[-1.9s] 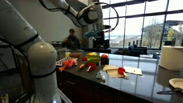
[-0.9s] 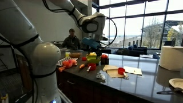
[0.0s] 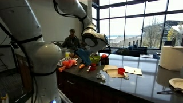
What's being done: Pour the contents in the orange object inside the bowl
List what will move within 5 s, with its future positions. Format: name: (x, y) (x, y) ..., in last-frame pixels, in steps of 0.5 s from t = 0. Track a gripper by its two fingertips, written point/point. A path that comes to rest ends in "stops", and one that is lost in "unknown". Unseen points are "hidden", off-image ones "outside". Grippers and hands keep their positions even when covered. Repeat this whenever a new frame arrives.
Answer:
robot gripper: (71, 57)/(81, 63) (70, 56)/(79, 62) (70, 56)/(80, 62) (71, 56)/(80, 62) (77, 56)/(86, 62) (83, 56)/(92, 63) (86, 58)/(94, 65) (86, 60)/(94, 68) (85, 61)/(94, 69) (85, 62)/(93, 70) (84, 62)/(92, 70)

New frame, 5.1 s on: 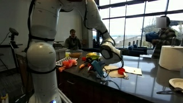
red-orange measuring cup: (91, 67) (91, 67) (91, 67) (91, 66) (91, 65) (91, 64) (91, 61) (92, 58) (93, 54) (93, 52) (93, 52)
robot gripper: (84, 62)/(92, 70) (84, 62)/(92, 70) (84, 62)/(92, 70) (85, 65)/(89, 70) (86, 67)/(88, 69) (86, 66)/(88, 67) (87, 63)/(88, 65) (88, 59)/(89, 61) (89, 56)/(90, 57) (89, 53)/(91, 55) (89, 53)/(91, 54)

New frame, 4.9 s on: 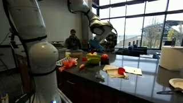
red-orange measuring cup: (93, 51) (93, 53) (93, 55) (93, 56) (94, 55) (95, 53) (94, 53) (93, 53) (93, 53) (92, 53) (91, 52)
robot gripper: (89, 53)/(91, 54) (89, 55)/(91, 55) (89, 57)/(91, 57) (89, 58)/(91, 58) (90, 57)/(92, 57) (92, 56)/(93, 56) (91, 56)/(93, 55) (91, 57)/(92, 55) (90, 57)/(92, 56) (89, 56)/(90, 56) (87, 54)/(89, 55)

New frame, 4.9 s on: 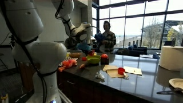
red-orange measuring cup: (91, 53) (90, 50) (89, 51) (87, 54) hidden hidden hidden hidden hidden hidden (89, 69)
robot gripper: (87, 55)/(89, 56) (86, 51)/(88, 52) (84, 52)/(86, 53) (83, 54)/(84, 55) (85, 58)/(86, 60) (86, 63)/(87, 64) (88, 66)/(89, 67) (88, 65)/(90, 69) (86, 61)/(90, 71) (82, 59)/(86, 69) (78, 56)/(82, 66)

